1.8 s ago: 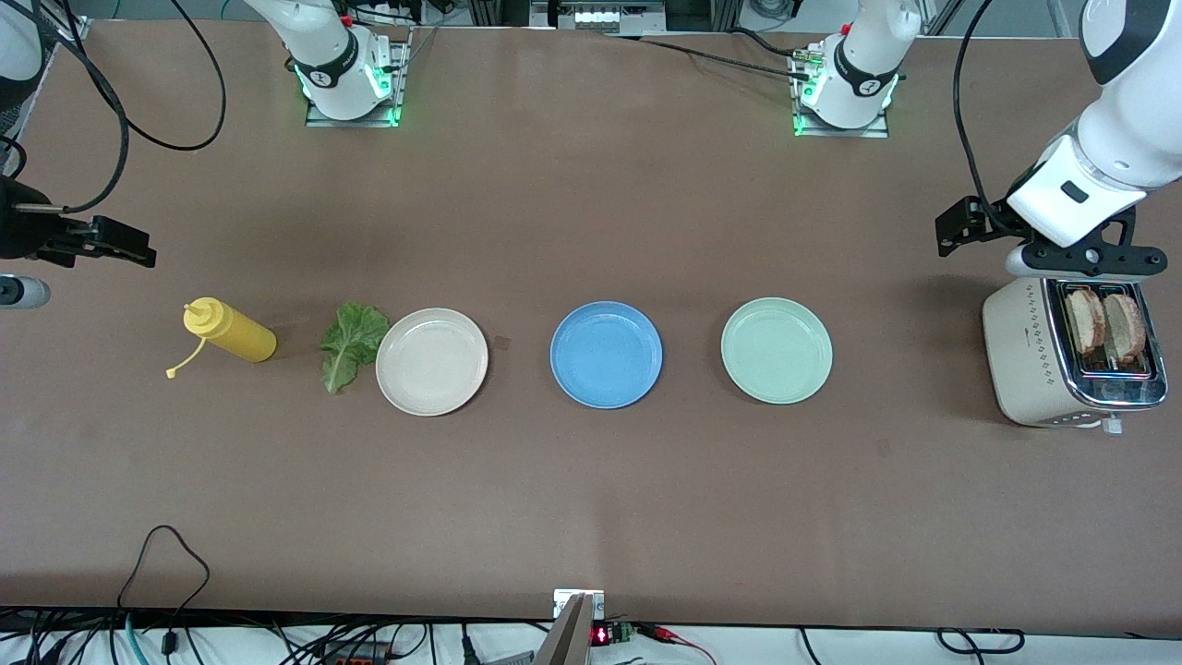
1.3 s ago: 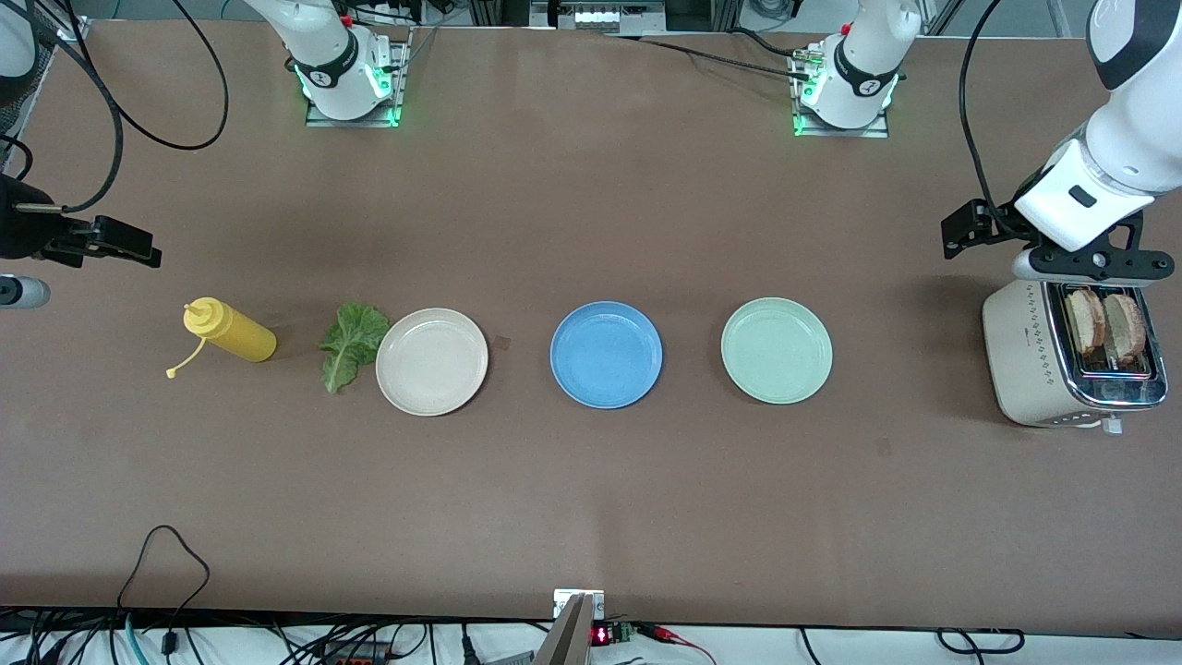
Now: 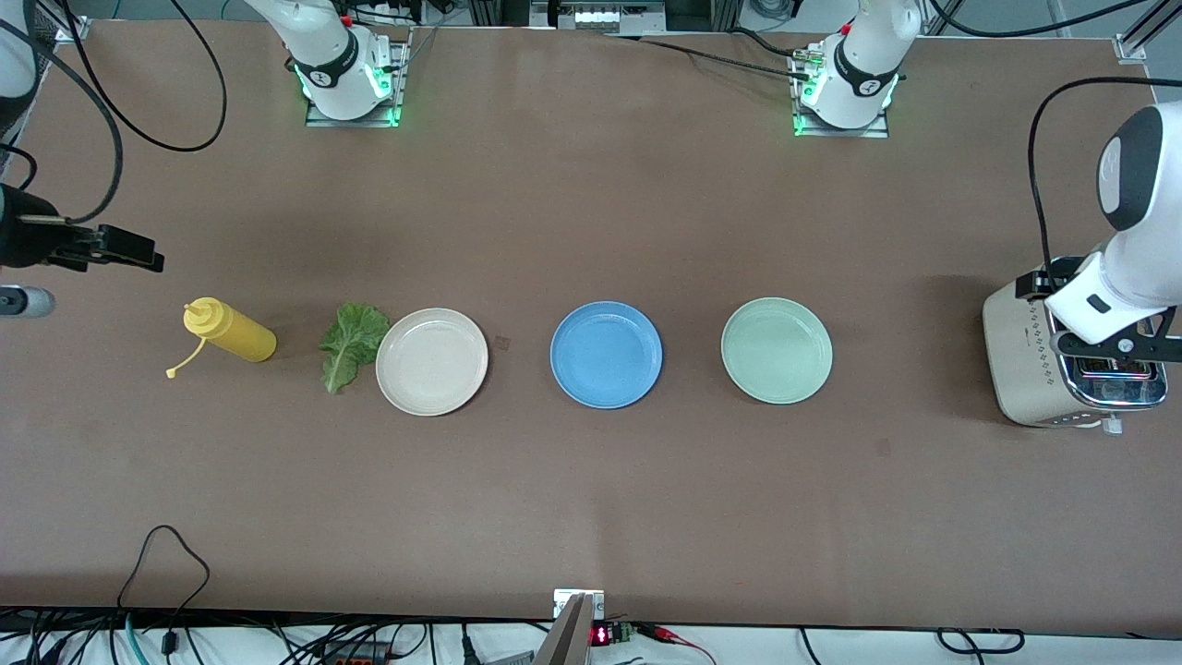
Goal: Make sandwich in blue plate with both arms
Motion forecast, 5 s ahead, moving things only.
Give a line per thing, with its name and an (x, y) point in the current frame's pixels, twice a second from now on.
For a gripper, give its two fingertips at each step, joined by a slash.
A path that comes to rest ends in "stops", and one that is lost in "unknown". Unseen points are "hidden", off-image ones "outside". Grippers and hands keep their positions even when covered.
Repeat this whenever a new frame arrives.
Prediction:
bread slice: hidden (1084, 323) (1084, 323) (1084, 323) hidden hidden hidden (609, 355) (587, 351) (593, 349) (598, 354)
green lettuce leaf: (353, 344) (353, 344) (353, 344) (353, 344) (353, 344) (353, 342) (353, 340) (353, 338) (332, 319) (422, 301) (496, 316)
robot's left gripper: (1032, 297)/(1105, 299) (1063, 321)/(1115, 324) (1072, 321)/(1098, 323) (1086, 317)/(1092, 318) (1055, 299)/(1062, 301) (838, 281)/(843, 283) (690, 307)/(693, 308) (623, 351)/(624, 352) (605, 348)/(607, 350) (608, 345)/(614, 350) (646, 334)/(672, 359)
robot's right gripper: (89, 264)/(159, 265) (133, 269)/(198, 267) (144, 277)/(208, 275) (221, 326)/(275, 329) (277, 344)/(326, 349) (293, 356)/(339, 361) (313, 356)/(357, 361) (332, 363)/(337, 363) (312, 353)/(315, 353) (399, 330)/(402, 331) (472, 331)/(474, 333)

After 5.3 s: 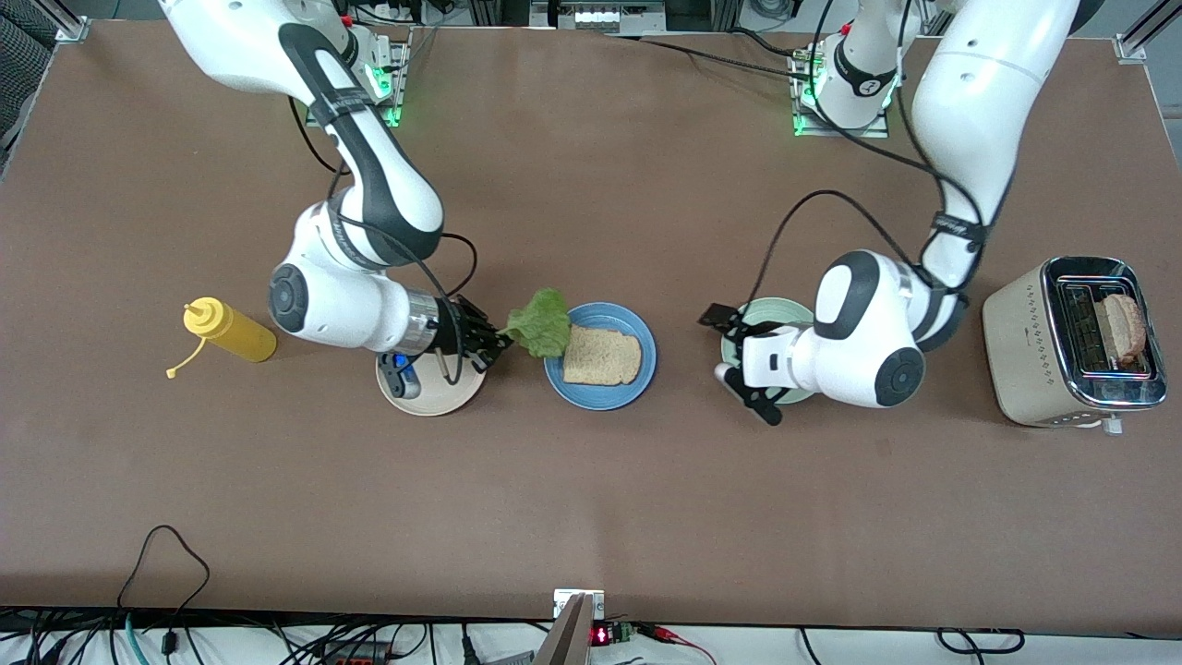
green lettuce leaf: (537, 325) (604, 352) (609, 362) (605, 367) stops
robot's left gripper: (704, 319)/(736, 352) (825, 324)/(869, 364) (964, 347)/(1035, 379) (1027, 320)/(1111, 331) (1013, 308)/(1093, 317) (1017, 298)/(1098, 307) (1014, 294)/(1096, 303) (1006, 290)/(1086, 300) stops
robot's right gripper: (507, 340)/(508, 343) (575, 361)/(576, 364) (580, 369)/(582, 373) (573, 359)/(584, 394) (514, 359)/(536, 403) (390, 324)/(426, 359) (238, 259)/(290, 267) (109, 231)/(165, 211) (38, 268)/(89, 229) (77, 309)/(113, 263) (156, 331)/(179, 283)

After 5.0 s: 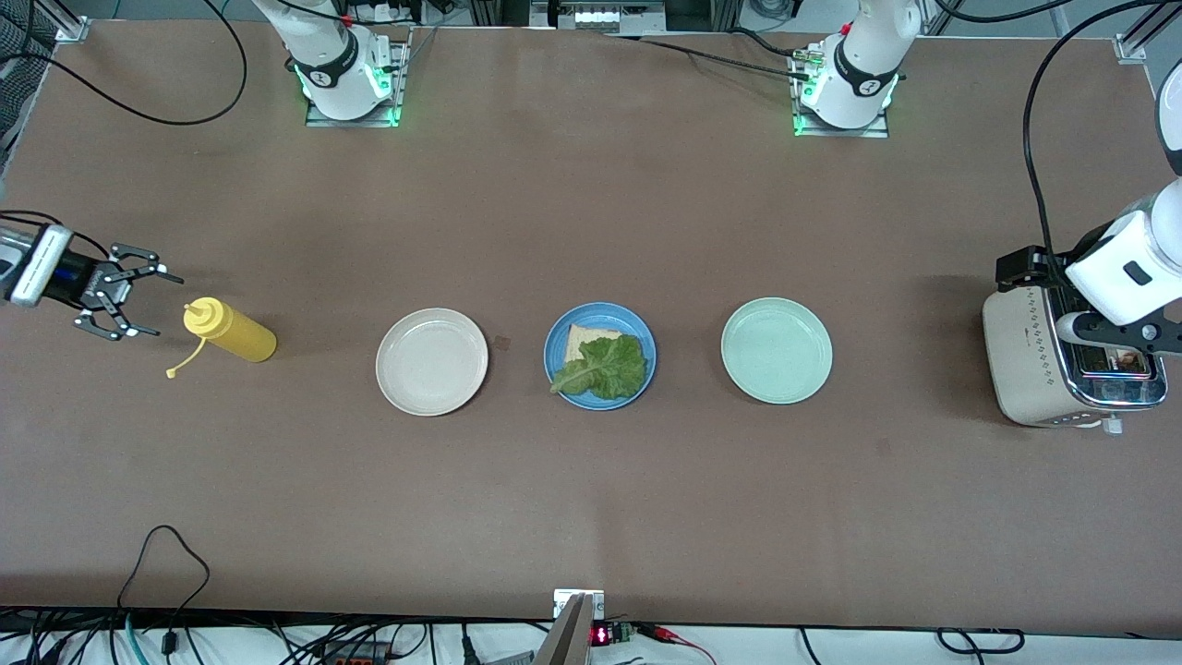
yellow mustard bottle: (231, 331) (231, 331) (234, 334) (238, 337) (250, 343) (284, 355) (328, 365) (438, 351) (488, 334) (491, 338) (395, 348)
robot's right gripper: (161, 332)/(183, 284) (196, 344)/(214, 298) (226, 356)/(241, 309) (244, 364)/(258, 317) (267, 365)/(274, 338) (271, 385)/(275, 361) (343, 388)/(345, 362) (437, 372)/(439, 347) (500, 353)/(501, 331) (508, 358)/(509, 336) (392, 372)/(397, 346)

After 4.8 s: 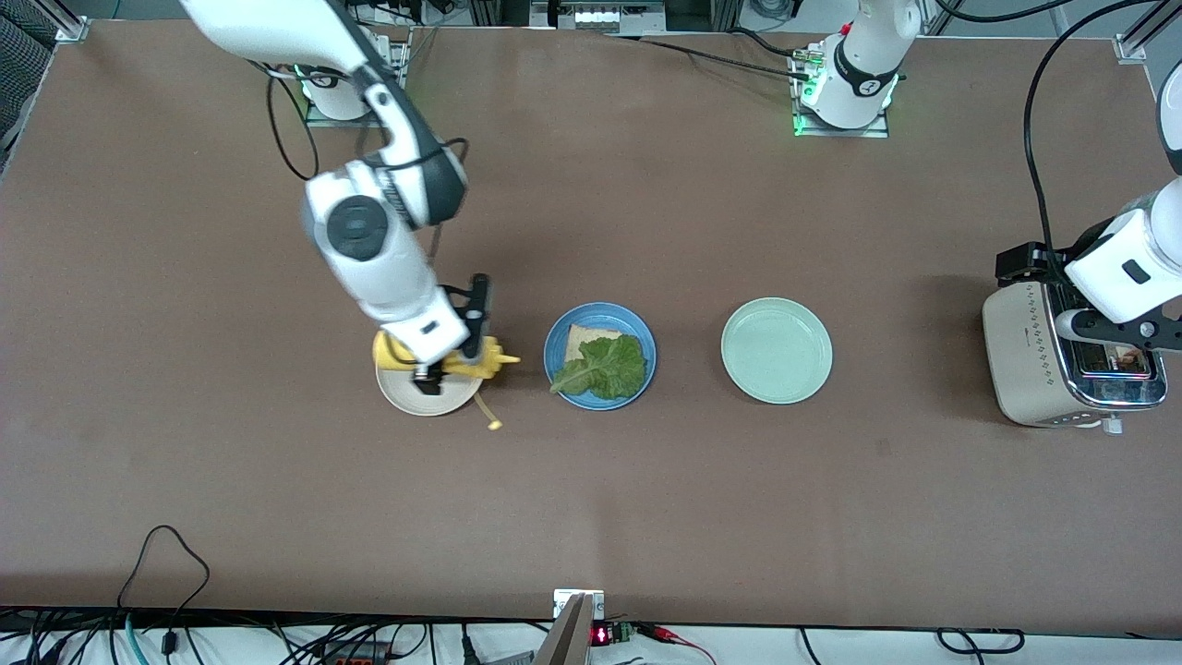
bread slice: (1121, 327) (1121, 327) (1121, 327) (1121, 327) (1120, 327) (1112, 321) (1085, 298) (998, 269) (843, 283) (704, 320) (616, 352)
yellow mustard bottle: (440, 355) (310, 333) (203, 311) (193, 306) (225, 320) stops
robot's left gripper: (1002, 280)/(1081, 289) (1052, 287)/(1132, 289) (1089, 322)/(1166, 323) (1100, 334)/(1163, 338) (1124, 331)/(1137, 333) (1124, 324)/(1132, 325) (1103, 294)/(1112, 295) (1017, 256)/(1026, 257) (866, 273)/(873, 275) (713, 326)/(719, 327) (623, 357)/(627, 358)
robot's right gripper: (440, 377)/(444, 353) (312, 361)/(316, 334) (221, 328)/(223, 302) (228, 319)/(232, 297) (249, 333)/(253, 312) (256, 335)/(261, 313) (214, 355)/(228, 311) (113, 364)/(133, 318) (17, 347)/(36, 286) (27, 327)/(60, 256) (122, 279)/(172, 222)

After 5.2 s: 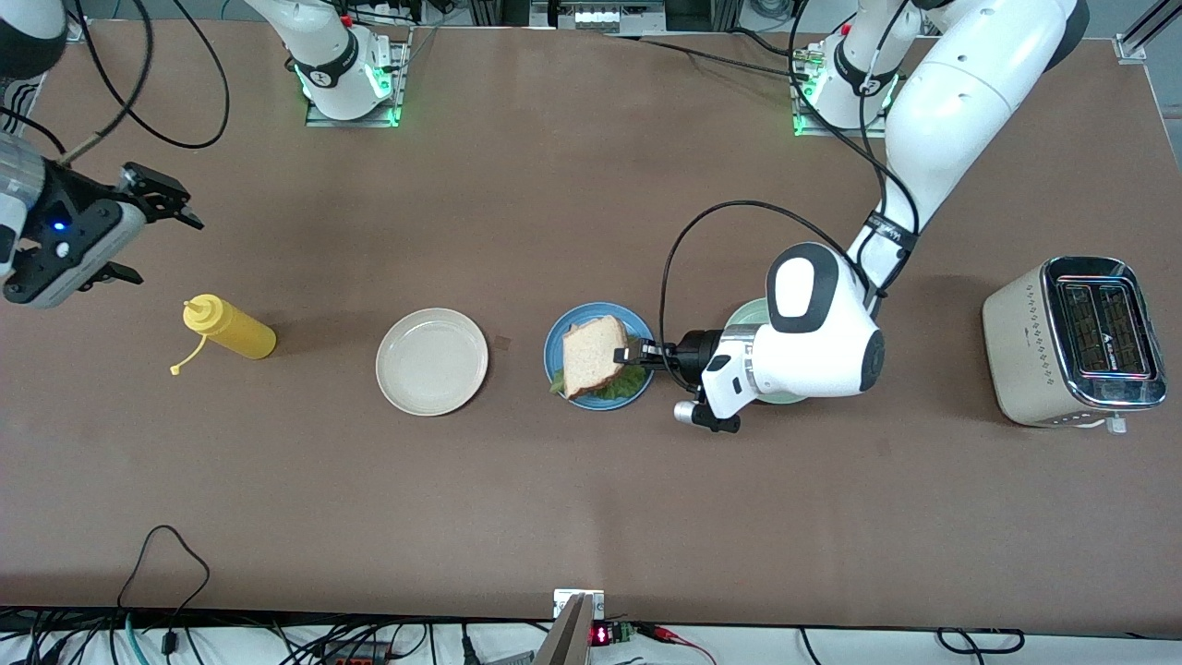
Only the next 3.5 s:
robot's left gripper: (612, 355)/(615, 356) (613, 350)/(616, 352) (636, 354)/(656, 367) (701, 346)/(732, 371) (784, 319)/(826, 345) (872, 290)/(934, 311) (954, 256)/(1031, 264) (944, 248)/(1018, 257)
robot's right gripper: (141, 276)/(198, 227) (168, 270)/(235, 251) (133, 270)/(203, 271) (91, 256)/(164, 260) (69, 247)/(143, 254) stops

